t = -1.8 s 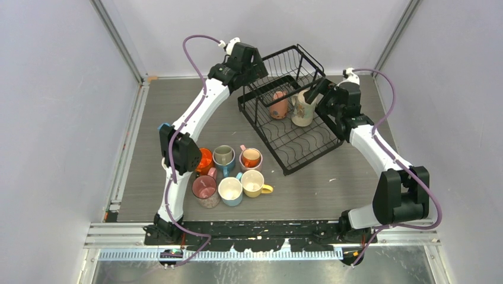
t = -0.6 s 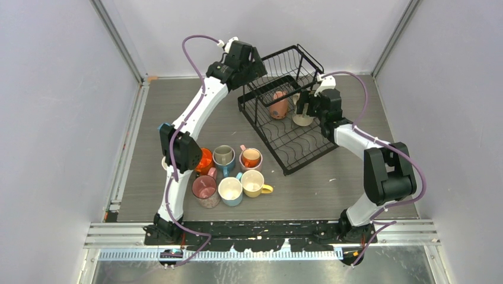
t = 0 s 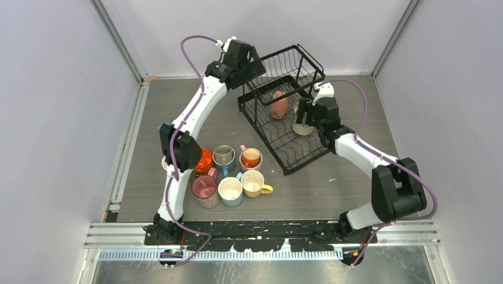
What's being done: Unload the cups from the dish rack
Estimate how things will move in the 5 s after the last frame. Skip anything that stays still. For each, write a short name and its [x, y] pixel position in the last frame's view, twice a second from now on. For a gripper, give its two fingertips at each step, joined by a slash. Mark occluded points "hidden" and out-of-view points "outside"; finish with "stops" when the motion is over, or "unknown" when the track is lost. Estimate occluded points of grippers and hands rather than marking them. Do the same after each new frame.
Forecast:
cream floral mug: [304, 118] [305, 123] [305, 123] [305, 123] [305, 123] [305, 123] [305, 123] [305, 123] [310, 130] [312, 131] [312, 126]
robot's left gripper: [245, 83]/[265, 73] [247, 82]/[267, 71] [247, 82]/[266, 71] [247, 81]/[267, 71] [248, 83]/[267, 73] [246, 85]/[264, 75] [243, 84]/[261, 74] [242, 82]/[260, 71] [241, 87]/[259, 75] [239, 92]/[256, 79] [246, 106]/[261, 92]
robot's right gripper: [298, 112]/[318, 111] [299, 115]/[321, 116] [299, 113]/[322, 113] [297, 115]/[319, 114] [297, 116]/[319, 116] [298, 114]/[318, 114] [297, 115]/[318, 115] [298, 115]/[318, 116] [304, 121]/[325, 123] [307, 120]/[328, 124] [312, 115]/[333, 122]

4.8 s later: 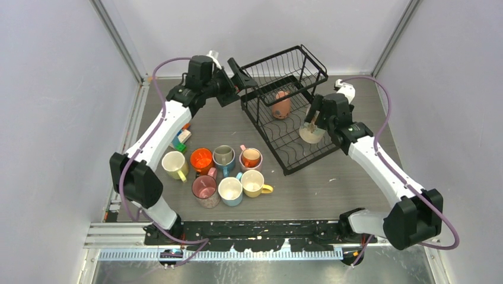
cream floral mug: [314, 126] [309, 125] [305, 123] [299, 119] [296, 116] [293, 113] [293, 111] [288, 109] [282, 106] [262, 109] [228, 120]
robot's left gripper: [240, 97]/[256, 84] [260, 125]/[274, 113] [275, 131]/[286, 118] [284, 124]/[289, 113] [290, 116]/[290, 110] [290, 110]/[290, 108] [289, 108]/[289, 107] [287, 108]/[287, 106] [276, 103]/[276, 102] [258, 108]/[258, 107] [226, 118]/[227, 117]
robot's right gripper: [310, 114]/[331, 120] [314, 116]/[335, 125] [310, 108]/[328, 120] [301, 103]/[315, 117] [300, 100]/[310, 115] [298, 96]/[303, 112] [297, 94]/[303, 112] [296, 95]/[302, 111] [300, 88]/[304, 104] [303, 87]/[308, 102] [306, 90]/[317, 105]

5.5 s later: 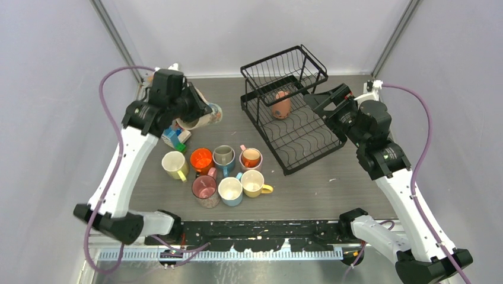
cream floral mug: [200, 115] [199, 111] [199, 119] [201, 128] stops
robot's left gripper: [207, 111]/[210, 109] [206, 107]/[209, 106] [208, 116]/[210, 116] [209, 129]/[211, 129] [210, 133]/[212, 133] [207, 131]/[216, 130] [204, 122]/[218, 120] [204, 108]/[225, 103] [230, 88]/[250, 77] [247, 87]/[261, 80] [251, 85]/[257, 82]
robot's right gripper: [306, 96]/[319, 110] [308, 101]/[322, 115] [308, 107]/[322, 120] [306, 112]/[321, 125] [304, 115]/[319, 128] [302, 115]/[317, 128] [300, 114]/[316, 127] [301, 113]/[318, 125] [305, 110]/[321, 121] [304, 108]/[320, 118] [297, 105]/[315, 109]

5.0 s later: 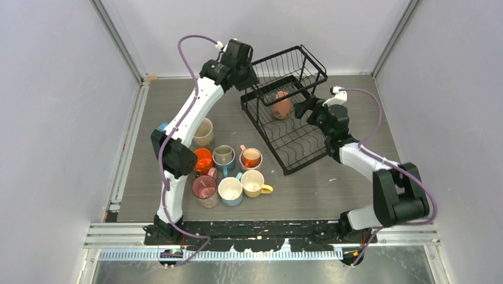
salmon pink patterned mug: [281, 105] [281, 105] [280, 105] [280, 104] [281, 104] [282, 105] [285, 111] [291, 118] stops
robot's right gripper: [295, 105]/[314, 109] [284, 106]/[302, 105] [277, 100]/[296, 98] [274, 100]/[293, 100] [272, 102]/[291, 102] [275, 102]/[291, 102] [278, 109]/[294, 108] [283, 117]/[300, 117] [281, 111]/[302, 110] stops

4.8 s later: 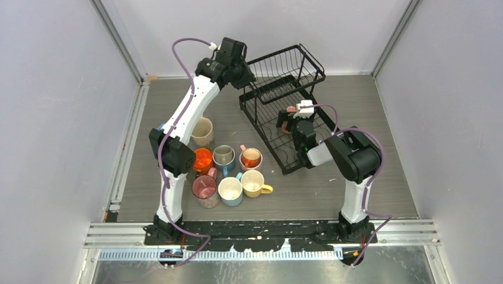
salmon pink patterned mug: [291, 120] [293, 121] [294, 122] [296, 122] [305, 128] [301, 124] [297, 119] [293, 115] stops
robot's left gripper: [250, 83]/[255, 80] [249, 85]/[257, 80] [243, 90]/[262, 79] [239, 83]/[259, 71] [233, 88]/[252, 76] [247, 115]/[262, 106] [262, 124]/[271, 111] [277, 125]/[280, 112] [283, 119]/[283, 112] [285, 114]/[285, 110] [287, 110]/[287, 107]
robot's right gripper: [280, 111]/[300, 111] [283, 113]/[300, 113] [285, 112]/[302, 112] [290, 112]/[308, 114] [299, 116]/[317, 120] [302, 111]/[318, 119] [295, 105]/[307, 115] [293, 98]/[300, 109] [289, 98]/[295, 109] stops

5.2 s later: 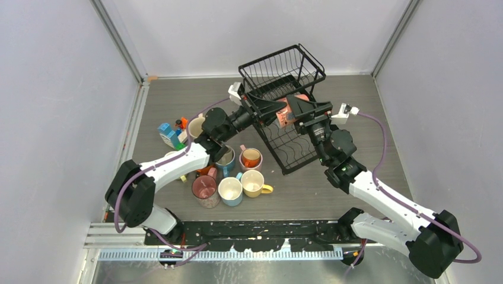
salmon pink patterned mug: [292, 111] [286, 109] [276, 110] [258, 126] [240, 142] [223, 156] [206, 168] [200, 178] [197, 185] stops
robot's left gripper: [286, 105]/[285, 103] [283, 104]/[282, 103] [273, 105]/[273, 103] [258, 122]/[259, 121] [241, 137]/[243, 136] [228, 156]/[230, 155] [212, 165]/[214, 165] [206, 174]/[208, 173] [206, 182]/[208, 182] stops
robot's right gripper: [289, 96]/[290, 107] [287, 99]/[290, 111] [296, 104]/[301, 116] [302, 110]/[311, 121] [301, 115]/[314, 125] [297, 117]/[313, 127] [294, 118]/[309, 128] [291, 119]/[307, 129] stops

